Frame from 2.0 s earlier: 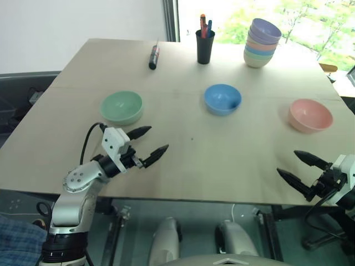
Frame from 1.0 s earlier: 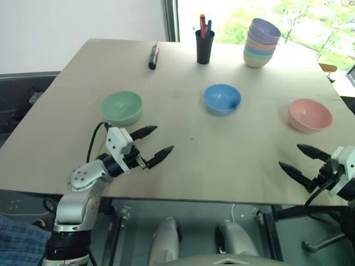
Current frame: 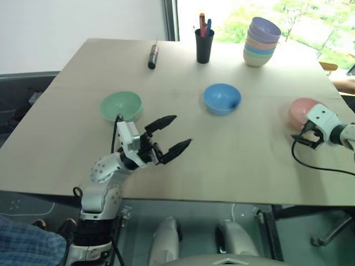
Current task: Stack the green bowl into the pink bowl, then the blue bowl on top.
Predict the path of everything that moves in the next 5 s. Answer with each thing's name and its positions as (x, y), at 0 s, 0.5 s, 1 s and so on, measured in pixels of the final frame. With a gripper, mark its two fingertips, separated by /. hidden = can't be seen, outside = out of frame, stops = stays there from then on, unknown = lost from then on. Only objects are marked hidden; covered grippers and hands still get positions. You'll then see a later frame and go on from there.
pink bowl: (310, 115) (312, 116) (259, 109) (216, 137) stops
green bowl: (121, 108) (121, 108) (117, 109) (117, 109) (117, 108) (118, 107) (119, 106) (120, 106) (109, 106) (129, 98) (176, 108)
left gripper: (177, 116)/(192, 139) (176, 116)/(192, 139) (174, 116)/(189, 138) (172, 115)/(187, 137) (167, 114)/(184, 136) (150, 109)/(170, 126) (135, 104)/(158, 119) (120, 108)/(141, 123) (123, 115)/(131, 118) (141, 110)/(149, 112) (177, 122)/(181, 128)
right gripper: (307, 118)/(291, 135) (303, 125)/(297, 131) (258, 125)/(254, 132) (219, 148)/(218, 161) (217, 131)/(220, 161) (247, 113)/(243, 144) (271, 98)/(261, 130) (267, 100)/(258, 134) (265, 99)/(256, 132) (263, 102)/(254, 136) (262, 103)/(253, 137)

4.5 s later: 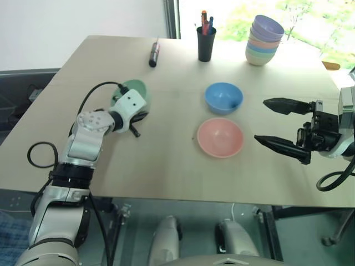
green bowl: (129, 98) (176, 108) (222, 117) (218, 137) (215, 136) (216, 136) (215, 135) (215, 135) (214, 135) (217, 134) (217, 134)
blue bowl: (224, 99) (224, 99) (224, 99) (221, 98) (218, 98) (218, 98) (218, 98) (225, 90) (227, 88) (217, 133) (219, 132)
left gripper: (141, 110)/(149, 112) (177, 122)/(181, 128) (212, 135)/(214, 144) (214, 112)/(207, 135) (169, 83)/(178, 99) (143, 89)/(156, 103) (120, 86)/(138, 100) (124, 85)/(142, 101) (146, 87)/(160, 104) (164, 86)/(175, 104) (170, 111)/(179, 129)
right gripper: (263, 102)/(254, 136) (262, 103)/(253, 137) (261, 105)/(251, 138) (261, 104)/(251, 136) (259, 100)/(250, 125) (234, 98)/(237, 122) (225, 101)/(229, 117) (229, 105)/(230, 111) (234, 106)/(235, 111) (224, 131)/(234, 150) (271, 121)/(267, 144)

